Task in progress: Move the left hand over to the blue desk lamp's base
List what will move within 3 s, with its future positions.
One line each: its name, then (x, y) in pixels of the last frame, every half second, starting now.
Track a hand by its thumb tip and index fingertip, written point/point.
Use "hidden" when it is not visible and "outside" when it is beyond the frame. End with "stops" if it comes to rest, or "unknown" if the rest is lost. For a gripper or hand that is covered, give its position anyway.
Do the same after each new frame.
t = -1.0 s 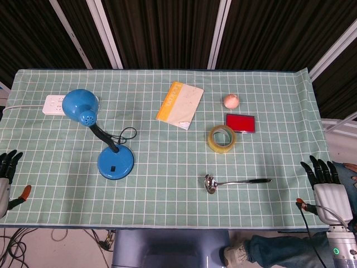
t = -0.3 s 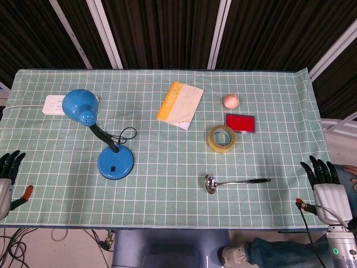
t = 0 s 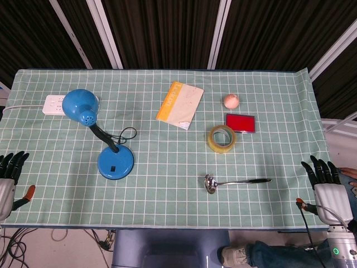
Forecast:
left robot hand: (33, 186)/(29, 154) (51, 182)/(57, 155) (87, 183)/(98, 164) (99, 183)/(109, 167) (103, 185)/(114, 169) (103, 184)/(113, 169) (100, 181)/(110, 168)

